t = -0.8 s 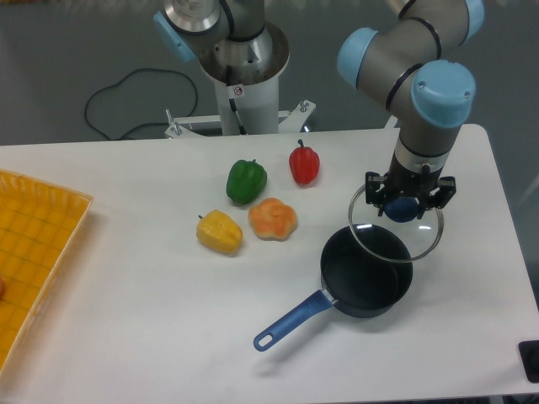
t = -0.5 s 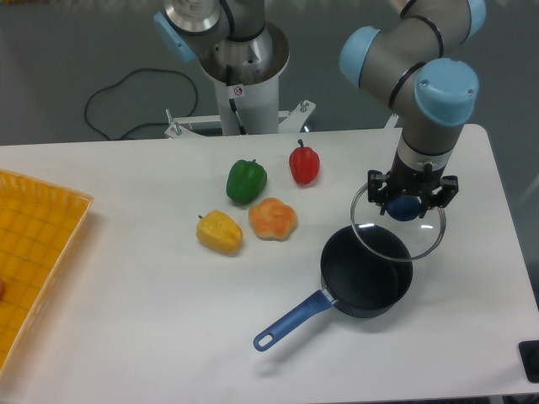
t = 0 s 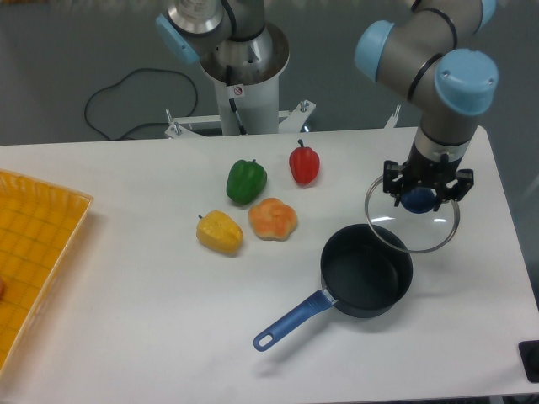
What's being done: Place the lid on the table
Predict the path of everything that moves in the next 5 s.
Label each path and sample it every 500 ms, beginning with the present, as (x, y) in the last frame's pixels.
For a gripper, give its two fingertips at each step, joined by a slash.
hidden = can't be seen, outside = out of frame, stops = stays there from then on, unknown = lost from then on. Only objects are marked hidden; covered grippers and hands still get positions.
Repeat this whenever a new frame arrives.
glass lid with blue knob: (412, 213) (429, 205) (440, 205) (446, 207) (445, 216) (441, 222) (438, 226) (438, 228) stops
gripper: (429, 208)/(399, 204) (447, 200)/(418, 195) (458, 202)/(431, 195) (463, 204)/(436, 197) (463, 213)/(436, 206) (456, 221)/(431, 214) (455, 223)/(430, 216) (453, 225)/(428, 218) stops

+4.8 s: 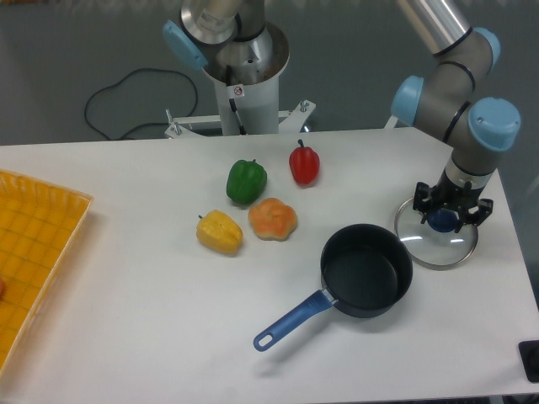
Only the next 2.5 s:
gripper: (453, 228)/(427, 221) (453, 228)/(427, 221) (451, 230)/(425, 223) (461, 229)/(420, 218) (474, 221)/(428, 210) (483, 204)/(438, 185)

